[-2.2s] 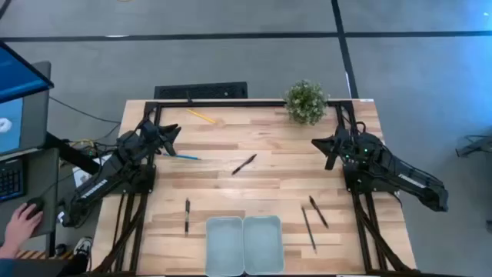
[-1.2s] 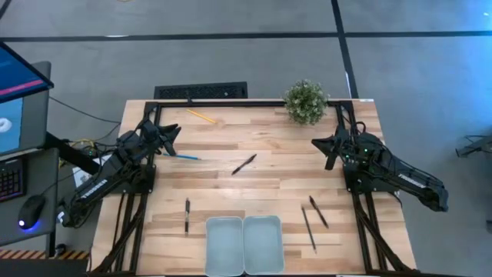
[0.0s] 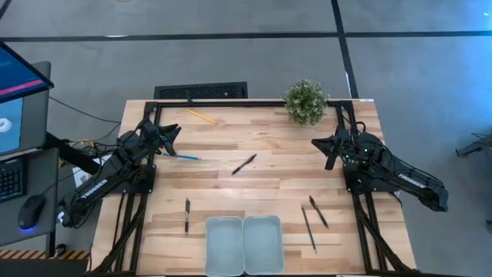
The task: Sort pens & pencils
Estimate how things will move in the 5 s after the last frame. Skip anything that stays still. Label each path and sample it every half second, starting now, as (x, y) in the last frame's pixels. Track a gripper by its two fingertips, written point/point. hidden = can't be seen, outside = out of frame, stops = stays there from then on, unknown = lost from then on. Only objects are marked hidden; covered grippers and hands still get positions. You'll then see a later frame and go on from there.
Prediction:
robot's right gripper: (311, 142)/(312, 141) (311, 142)/(312, 141) (311, 142)/(312, 141) (311, 142)/(312, 140) (311, 141)/(312, 140) (311, 142)/(314, 136) (319, 145)/(322, 137) (336, 155)/(342, 150) (335, 176)/(343, 170) (331, 192)/(341, 187) (322, 203)/(334, 198)

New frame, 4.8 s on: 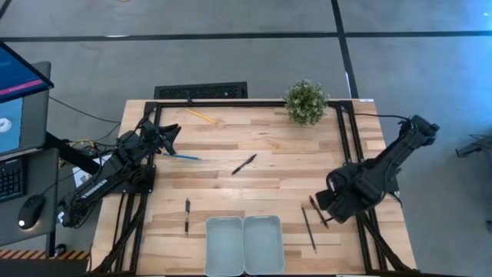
black pen: (319, 212) (319, 212) (319, 212) (319, 212) (319, 212) (319, 212) (319, 212) (319, 212) (308, 212) (288, 213) (264, 217)
robot's right gripper: (329, 197)/(341, 193) (315, 207)/(325, 201) (311, 211)/(320, 205) (310, 211)/(320, 206) (310, 211)/(320, 205) (313, 210)/(319, 205) (316, 208)/(319, 206) (315, 209)/(318, 207) (307, 211)/(310, 209) (285, 209)/(287, 207) (258, 217)/(260, 214)

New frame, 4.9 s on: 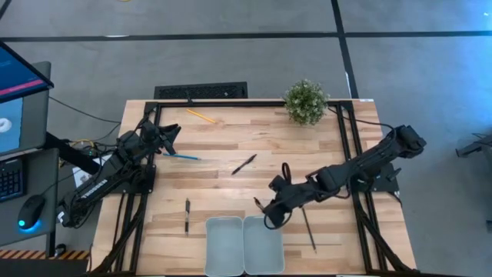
black pen: (266, 213) (258, 234) (263, 241) (262, 239) (261, 238) (258, 239) stops
robot's right gripper: (263, 212)/(265, 210) (254, 232)/(256, 230) (258, 238)/(261, 236) (258, 237)/(260, 235) (257, 235)/(260, 234) (256, 239)/(262, 235) (255, 229)/(261, 223) (280, 198)/(288, 192) (306, 204)/(314, 200) (301, 224)/(309, 220) (300, 230)/(308, 226)

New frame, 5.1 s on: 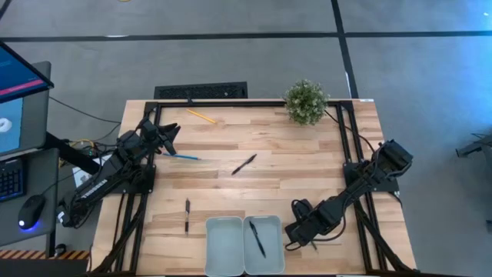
dark green pencil: (307, 229) (307, 229) (307, 230) (307, 230) (309, 229) (307, 227) (299, 215) (283, 202) (262, 195) (256, 186) (244, 170)
robot's left gripper: (178, 125)/(181, 127) (178, 125)/(181, 127) (178, 125)/(181, 127) (178, 125)/(181, 127) (178, 125)/(181, 127) (178, 125)/(181, 127) (178, 125)/(181, 127) (178, 125)/(181, 126) (180, 126)/(182, 127) (186, 139)/(185, 141) (185, 143)/(184, 145)
robot's right gripper: (300, 230)/(308, 225) (299, 230)/(307, 225) (302, 230)/(310, 226) (307, 230)/(311, 227) (308, 229)/(310, 228) (304, 229)/(306, 227) (296, 214)/(298, 213) (280, 200)/(282, 199) (261, 194)/(262, 193) (256, 184)/(256, 182) (243, 169)/(243, 167)

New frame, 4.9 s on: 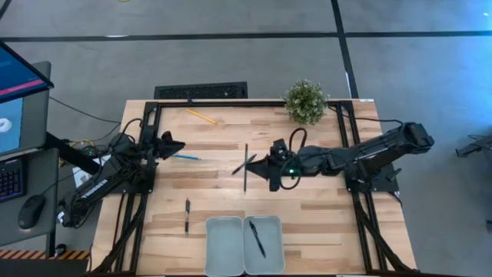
robot's left gripper: (185, 144)/(184, 146) (185, 138)/(183, 141) (183, 140)/(179, 145) (183, 143)/(178, 150) (209, 148)/(207, 157) (235, 156)/(236, 163) (240, 156)/(240, 165) (241, 148)/(241, 156) (241, 148)/(241, 156) (244, 150)/(245, 156) (244, 151)/(244, 153)

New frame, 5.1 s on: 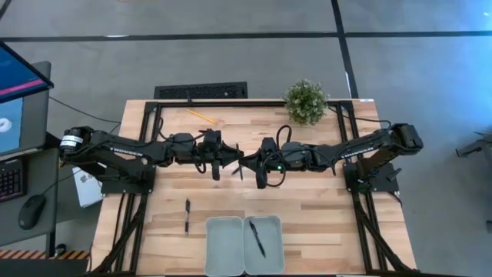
dark green pencil: (240, 162) (240, 162) (240, 162) (240, 162) (240, 162) (240, 162) (240, 162) (240, 162) (239, 164) (237, 174) (230, 194)
robot's left gripper: (244, 152)/(244, 153) (244, 152)/(244, 153) (244, 152)/(244, 152) (244, 151)/(244, 153) (244, 152)/(244, 152) (244, 152)/(244, 152) (244, 152)/(244, 152) (244, 152)/(244, 152) (244, 152)/(244, 152) (243, 163)/(243, 164) (238, 185)/(238, 186)
robot's right gripper: (239, 162)/(240, 160) (239, 162)/(239, 160) (239, 162)/(239, 160) (239, 162)/(239, 160) (239, 162)/(239, 160) (239, 162)/(239, 160) (239, 162)/(239, 160) (239, 162)/(239, 160) (238, 163)/(240, 159) (244, 176)/(247, 167) (260, 196)/(262, 188)

